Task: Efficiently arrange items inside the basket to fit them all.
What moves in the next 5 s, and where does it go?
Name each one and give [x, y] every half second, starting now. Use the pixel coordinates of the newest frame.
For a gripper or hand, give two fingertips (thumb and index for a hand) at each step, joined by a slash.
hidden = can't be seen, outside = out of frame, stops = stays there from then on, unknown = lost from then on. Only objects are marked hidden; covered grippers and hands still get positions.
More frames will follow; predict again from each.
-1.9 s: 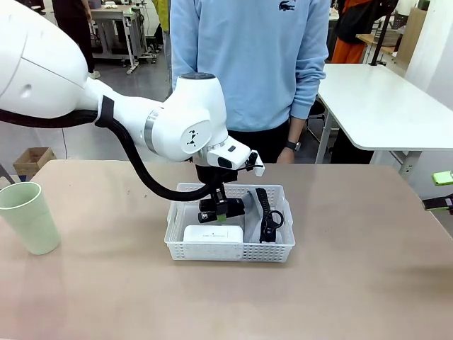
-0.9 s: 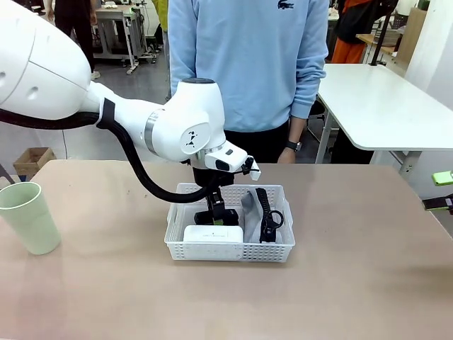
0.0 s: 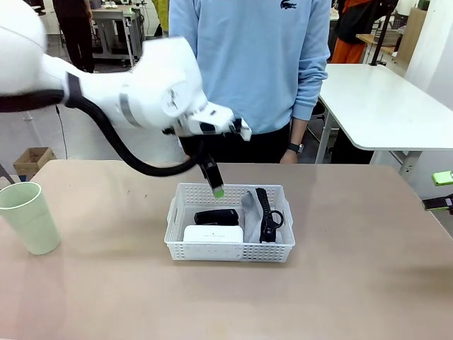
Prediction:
hand on the left: outside [216, 143]/[213, 149] [210, 177]/[210, 186] [203, 212]/[206, 224] [201, 200]/[204, 211] [200, 155]/[195, 160] [185, 158]/[178, 164] [171, 172]/[166, 181] [173, 172]/[168, 181] [179, 170]/[175, 179] [192, 167]/[188, 177]
hand on the right: [278, 169]/[282, 177] [267, 149]/[272, 155] [244, 176]/[247, 185] [226, 213]/[227, 224] [226, 201]/[227, 212] [241, 154]/[247, 158] [253, 153]/[259, 159] [258, 167]/[262, 176] [261, 167]/[265, 176] [262, 168]/[266, 177] [269, 168]/[273, 177]
robot's left gripper: [220, 198]/[211, 180] [123, 125]/[120, 121] outside outside outside outside outside outside outside/[4, 128] outside outside/[15, 198]

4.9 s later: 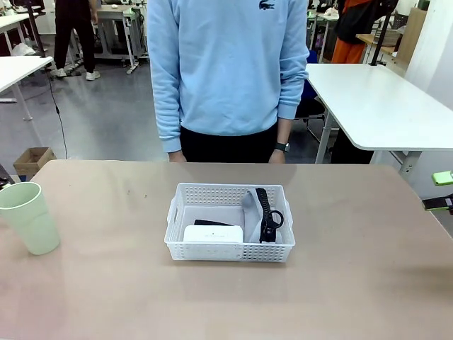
hand on the left: [189, 168]/[185, 177] [203, 166]/[199, 175] [209, 165]/[204, 174] [205, 165]/[200, 174] [199, 167]/[194, 176] [192, 168]/[188, 177] [192, 169]/[188, 177] [193, 168]/[189, 177] [194, 168]/[190, 177] stops
hand on the right: [267, 168]/[270, 177] [280, 167]/[283, 176] [286, 167]/[290, 176] [283, 168]/[286, 177] [277, 168]/[281, 177] [272, 168]/[275, 178] [272, 169]/[276, 178] [273, 168]/[277, 178] stops
robot's left gripper: outside/[15, 198] outside/[13, 194] outside/[13, 194] outside/[14, 194] outside/[21, 207] outside/[30, 221] [7, 245]/[40, 221] [23, 246]/[54, 222] [31, 248]/[63, 224] [41, 246]/[57, 232] [41, 245]/[52, 236]

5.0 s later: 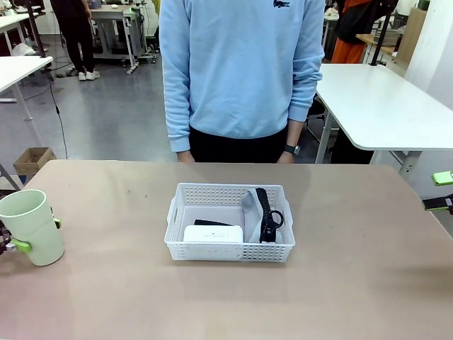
light green cup: [32, 226] [24, 219] [11, 189] [23, 178] [36, 172] [103, 147] [154, 148] [169, 153] [194, 167] [210, 177] [213, 190]
robot's left gripper: [41, 245]/[52, 236] [22, 248]/[51, 224] [19, 209]/[29, 200] [18, 212]/[49, 183] [17, 212]/[48, 183] [84, 178]/[113, 158] [151, 173]/[166, 163] [148, 170]/[163, 160] [186, 192]/[194, 179] [208, 195]/[208, 180] [212, 209]/[208, 191]

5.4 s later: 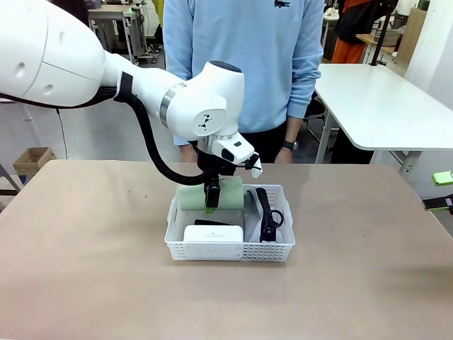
light green cup: [212, 194] [211, 196] [211, 200] [212, 207] stops
robot's left gripper: [209, 213]/[208, 194] [206, 214]/[207, 195] [207, 215]/[208, 193] [208, 215]/[208, 194] [208, 215]/[209, 193] [207, 194]/[206, 175] [207, 194]/[206, 175] [208, 188]/[206, 171] [189, 182]/[185, 168] [101, 156]/[96, 156] [30, 139]/[35, 154]

